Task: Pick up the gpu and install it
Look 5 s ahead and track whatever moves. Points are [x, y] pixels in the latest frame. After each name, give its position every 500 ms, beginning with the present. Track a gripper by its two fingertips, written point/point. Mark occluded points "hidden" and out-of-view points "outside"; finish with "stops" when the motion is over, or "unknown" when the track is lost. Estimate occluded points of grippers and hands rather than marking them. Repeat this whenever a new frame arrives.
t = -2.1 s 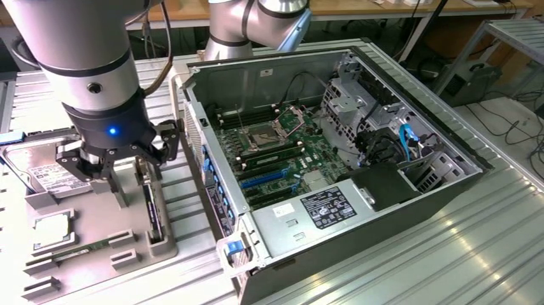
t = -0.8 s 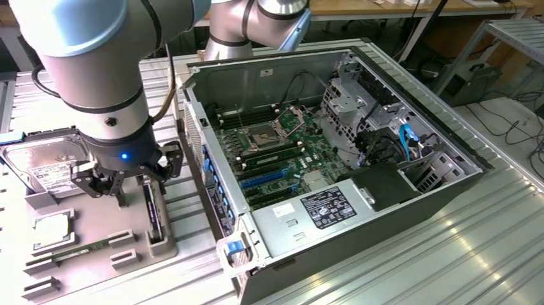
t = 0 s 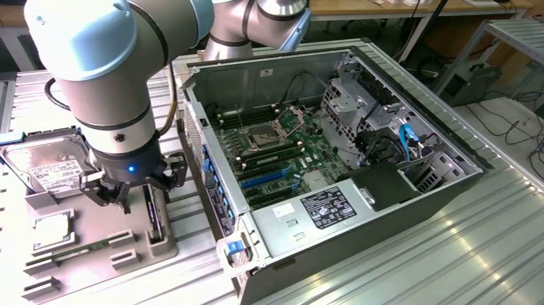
gripper: [165, 200]/[130, 209] [165, 200]/[130, 209] [166, 200]/[130, 210] [168, 200]/[133, 209] [165, 202]/[138, 209] [162, 203]/[142, 208] [157, 204]/[146, 207] stops

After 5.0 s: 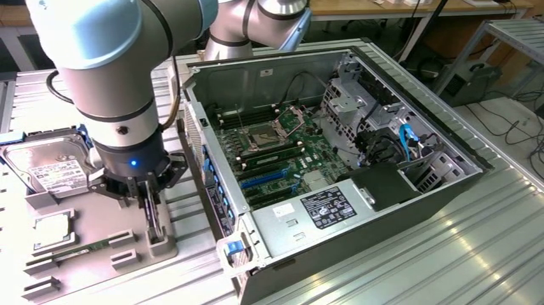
graphics card: [150, 206] [149, 203] [148, 200] [147, 197] [144, 191] [140, 179] [139, 175] [138, 172] [137, 169] [136, 166] [135, 164]
gripper: [156, 200]/[145, 203] [155, 197]/[144, 200] [154, 194]/[143, 197] [153, 192]/[141, 195] [153, 189]/[140, 192] [147, 172]/[134, 175] [146, 167]/[132, 169] [145, 163]/[131, 166] [144, 161]/[130, 164] [143, 159]/[129, 162] [142, 157]/[128, 159]

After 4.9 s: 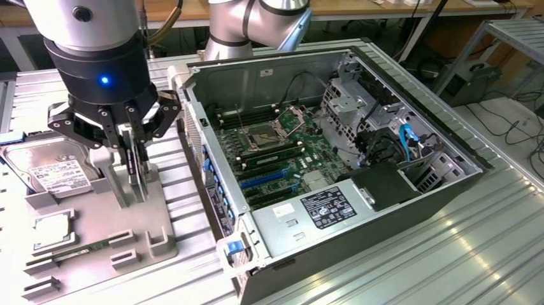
graphics card: [135, 164] [134, 163] [133, 159] [132, 155] [131, 151] [129, 145] [129, 143] [127, 140] [126, 135] [124, 130] [122, 125]
gripper: [142, 157]/[128, 160] [142, 155]/[127, 158] [141, 151]/[126, 154] [139, 147]/[124, 150] [138, 143]/[123, 146] [137, 139]/[121, 142] [136, 137]/[120, 140] [136, 136]/[120, 138] [135, 133]/[119, 135] [133, 127]/[117, 130] [131, 120]/[114, 123]

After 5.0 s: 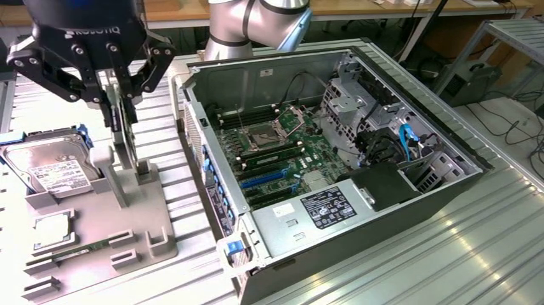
graphics card: [122, 125] [121, 121] [119, 118] [119, 114] [124, 113] [128, 113] [133, 112] [137, 111] [142, 111] [145, 110] [149, 110]
gripper: [131, 120]/[114, 123] [128, 109]/[110, 112] [128, 109]/[110, 112] [129, 109]/[111, 112] [132, 108]/[115, 111] [136, 108]/[119, 110] [141, 107]/[124, 110] [144, 106]/[127, 109] [148, 106]/[131, 108] [152, 105]/[135, 108] [155, 105]/[139, 107]

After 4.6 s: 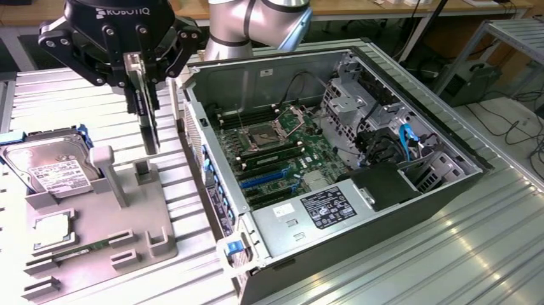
graphics card: [145, 110] [150, 109] [155, 109] [160, 108] [165, 107] [172, 107] [177, 106] [182, 106] [185, 105] [189, 104] [190, 104]
gripper: [152, 105]/[136, 107] [156, 104]/[140, 107] [160, 104]/[144, 106] [164, 103]/[148, 106] [169, 102]/[153, 105] [175, 102]/[159, 104] [180, 101]/[165, 103] [183, 101]/[168, 103] [186, 100]/[171, 103] [189, 100]/[174, 102] [191, 100]/[176, 102]

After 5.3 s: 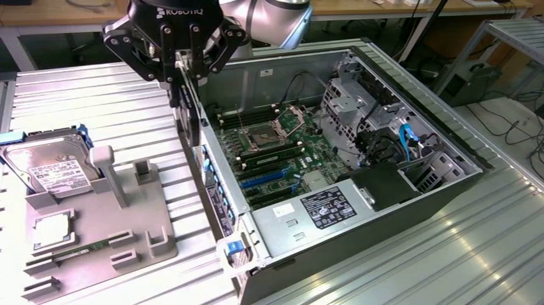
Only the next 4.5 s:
graphics card: [190, 104] [193, 104] [196, 104] [198, 103] [201, 103] [203, 103] [206, 103] [209, 103] [212, 103] [216, 103]
gripper: [192, 100]/[177, 102] [195, 100]/[180, 102] [197, 100]/[183, 102] [199, 99]/[184, 102] [201, 99]/[187, 102] [203, 99]/[189, 101] [206, 99]/[192, 101] [209, 99]/[195, 101] [212, 99]/[197, 101] [215, 99]/[201, 101]

